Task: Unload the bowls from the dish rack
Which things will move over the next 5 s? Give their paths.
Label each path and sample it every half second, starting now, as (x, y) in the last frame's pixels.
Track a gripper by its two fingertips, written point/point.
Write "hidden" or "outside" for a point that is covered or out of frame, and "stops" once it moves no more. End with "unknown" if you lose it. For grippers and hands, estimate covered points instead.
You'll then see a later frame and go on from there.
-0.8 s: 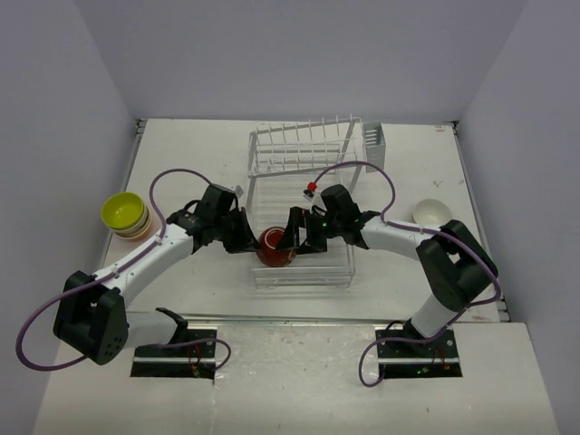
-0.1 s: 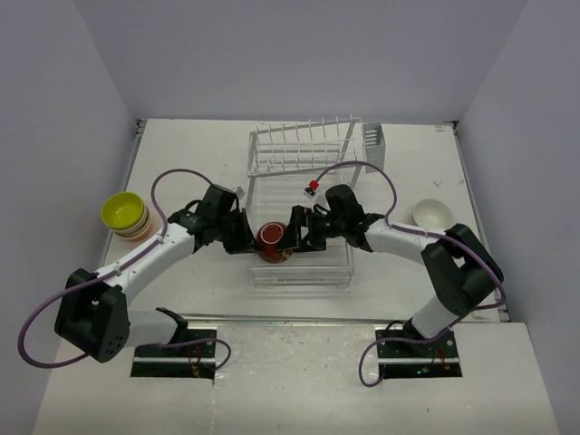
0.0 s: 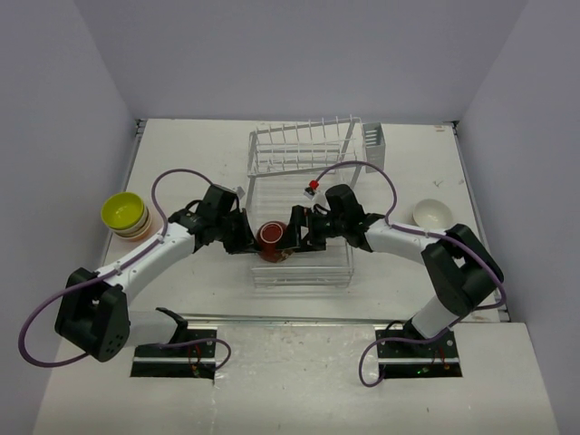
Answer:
robot's left gripper: (260, 249)/(260, 249) (261, 249)/(261, 249) (262, 244)/(262, 244) (263, 238)/(263, 238) (271, 227)/(271, 227) (271, 227)/(271, 227) (270, 225)/(270, 225) (268, 226)/(268, 226) (267, 225)/(267, 225) stops
robot's right gripper: (276, 247)/(294, 250) (276, 247)/(293, 250) (276, 246)/(293, 249) (276, 246)/(293, 248) (277, 244)/(294, 247) (277, 241)/(293, 245) (274, 237)/(288, 241) (274, 238)/(284, 244) (274, 237)/(284, 244) (274, 236)/(285, 241) (274, 231)/(284, 237)

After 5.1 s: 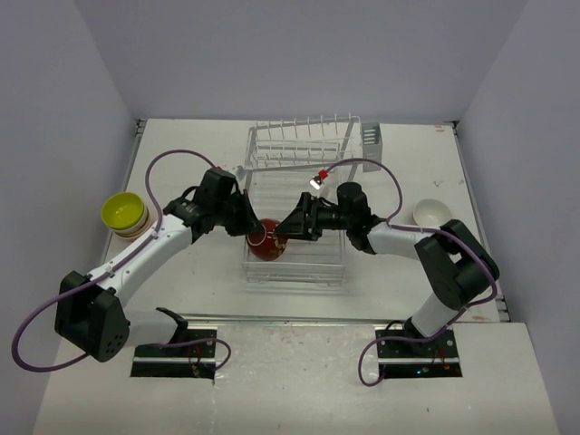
red bowl with white interior: (267, 239) (276, 236) (284, 246) (286, 247) (288, 248) (289, 248) (283, 246) (294, 244) (318, 226) (387, 227) (429, 243)
robot's right gripper: (274, 230)/(284, 236) (271, 232)/(275, 237) (273, 242)/(274, 242) (273, 247)/(278, 250) (272, 244)/(280, 245) (270, 241)/(281, 243) (269, 248)/(270, 248) (277, 247)/(278, 247) (293, 230)/(293, 230) (388, 209)/(389, 209) (412, 236)/(413, 236)

